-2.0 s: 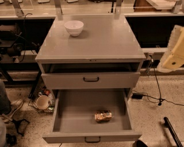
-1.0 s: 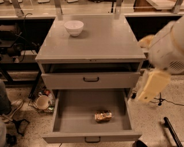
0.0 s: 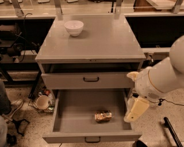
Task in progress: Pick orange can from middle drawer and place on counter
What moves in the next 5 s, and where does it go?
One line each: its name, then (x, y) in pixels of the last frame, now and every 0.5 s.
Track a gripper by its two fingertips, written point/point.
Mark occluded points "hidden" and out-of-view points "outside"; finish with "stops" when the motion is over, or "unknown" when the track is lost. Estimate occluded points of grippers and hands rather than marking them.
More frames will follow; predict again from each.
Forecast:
orange can: (103, 116) (103, 116) (103, 116) (103, 116) (103, 116) (103, 116) (103, 116) (103, 116) (102, 117) (105, 116) (114, 111)
robot gripper with yellow fingers: (126, 120)/(128, 75) (122, 120)/(125, 84) (116, 121)/(119, 92) (115, 122)/(118, 92) (111, 122)/(113, 95) (107, 123)/(109, 97) (103, 123)/(106, 99) (103, 125)/(106, 102) (102, 124)/(104, 108) (104, 122)/(106, 110) (114, 118)/(115, 106)

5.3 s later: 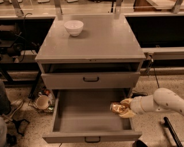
orange can: (120, 108) (122, 105) (131, 95) (136, 88) (141, 82) (144, 64) (141, 50) (132, 45) (122, 39) (117, 40) (114, 41)
robot gripper with yellow fingers: (120, 115)/(121, 103) (122, 112)/(123, 99) (130, 103)/(131, 89) (135, 97)/(137, 82) (140, 91)/(142, 74) (143, 74)/(146, 56) (140, 59)/(142, 42) (131, 53)/(133, 38) (122, 47)/(123, 33) (117, 47)/(118, 33) (113, 48)/(115, 35)

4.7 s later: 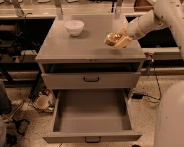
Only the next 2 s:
orange can: (115, 40) (114, 42) stops
robot gripper with yellow fingers: (115, 47)/(117, 34) (113, 48)/(115, 35) (112, 49)/(114, 36) (115, 52)/(119, 30) (120, 51)/(125, 28)

